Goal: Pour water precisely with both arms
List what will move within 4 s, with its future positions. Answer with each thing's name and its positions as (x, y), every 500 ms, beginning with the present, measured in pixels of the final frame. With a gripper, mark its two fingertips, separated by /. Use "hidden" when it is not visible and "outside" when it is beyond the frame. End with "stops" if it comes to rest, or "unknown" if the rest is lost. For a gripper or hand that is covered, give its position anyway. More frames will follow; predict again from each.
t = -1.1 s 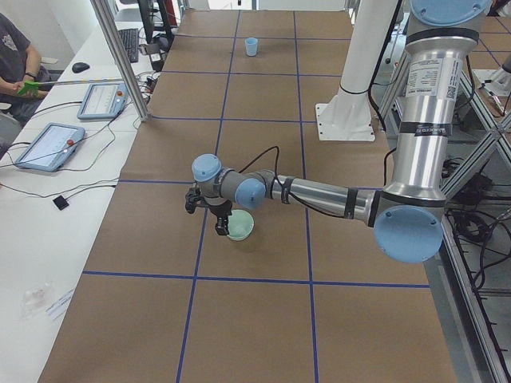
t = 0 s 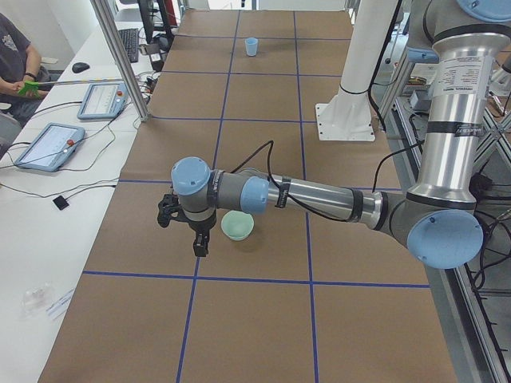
robot's left gripper: (205, 252)/(210, 225) (207, 252)/(212, 223) (207, 252)/(212, 224) (207, 252)/(213, 224) (206, 257)/(211, 229) (209, 268)/(213, 240) (212, 263)/(215, 235) (214, 259)/(216, 230) (213, 257)/(216, 229)

